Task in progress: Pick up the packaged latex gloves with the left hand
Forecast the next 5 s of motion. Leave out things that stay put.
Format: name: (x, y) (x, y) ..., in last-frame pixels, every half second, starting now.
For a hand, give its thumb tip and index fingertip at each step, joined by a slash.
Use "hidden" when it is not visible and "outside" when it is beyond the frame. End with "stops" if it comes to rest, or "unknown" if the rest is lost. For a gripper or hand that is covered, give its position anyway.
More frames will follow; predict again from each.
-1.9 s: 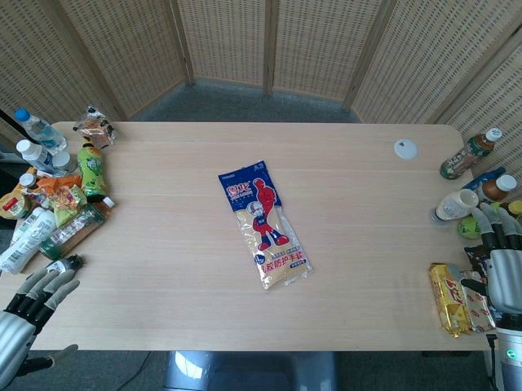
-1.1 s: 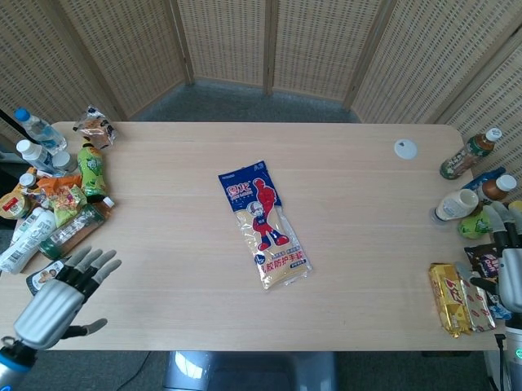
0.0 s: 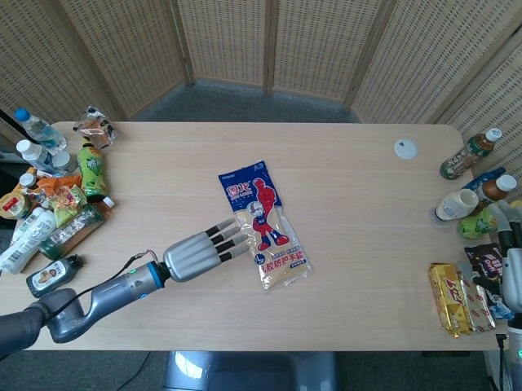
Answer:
left robot hand: (214, 266)/(249, 248) (241, 263)/(270, 250) (259, 261)/(284, 247) (271, 264)/(291, 250) (264, 266)/(282, 254) (244, 259)/(264, 244) (258, 264)/(275, 248) (253, 266)/(269, 250) (259, 262)/(277, 246) (259, 268)/(274, 253) (254, 267)/(268, 251)
right robot hand: (460, 262)/(492, 205) (463, 262)/(496, 205) (468, 260)/(503, 204) (470, 259)/(506, 202) (471, 260)/(508, 203) (473, 260)/(510, 202) stops

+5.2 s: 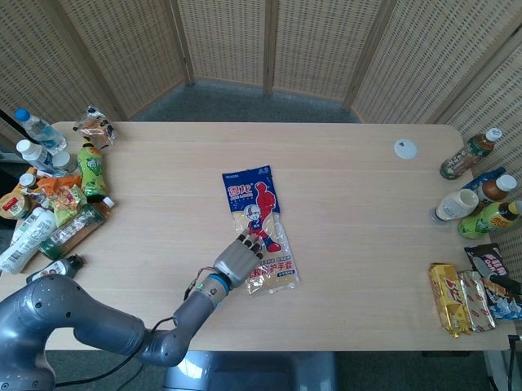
packaged latex gloves: (260, 230) (260, 230) (245, 247) (232, 261) (232, 261) (232, 261) (232, 261) (232, 261) (232, 262) (232, 262) (224, 258)
left robot hand: (249, 264)/(264, 246) (263, 266)/(278, 251) (246, 270)/(256, 260) (242, 275)/(258, 264) (243, 287)/(269, 278) (227, 292)/(254, 286) (206, 293)/(232, 290) (215, 300)/(238, 297) (221, 303)/(242, 303) (225, 307)/(239, 310) (220, 303)/(227, 308)

